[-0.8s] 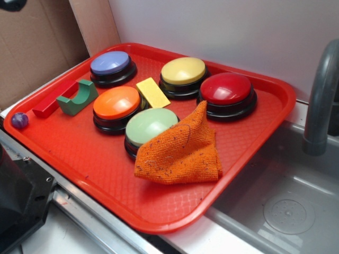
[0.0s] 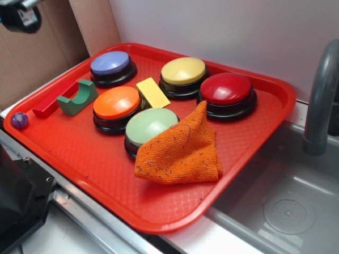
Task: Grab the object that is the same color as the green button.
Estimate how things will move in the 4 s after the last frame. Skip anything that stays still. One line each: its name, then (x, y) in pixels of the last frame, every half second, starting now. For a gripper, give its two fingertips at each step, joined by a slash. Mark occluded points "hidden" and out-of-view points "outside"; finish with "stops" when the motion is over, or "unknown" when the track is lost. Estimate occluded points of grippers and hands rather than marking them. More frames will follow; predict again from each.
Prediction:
green arch block: (77, 98) (77, 98) (77, 98) (77, 98) (77, 98) (78, 98) (80, 98) (68, 88) (60, 81)
robot's right gripper: (2, 27)/(33, 31) (8, 59)/(52, 55) (11, 88)/(53, 77) (24, 103)/(61, 88) (39, 108)/(74, 92) (52, 112)/(78, 100) (59, 109)/(75, 101) (49, 104)/(64, 99) (46, 70)/(62, 68)

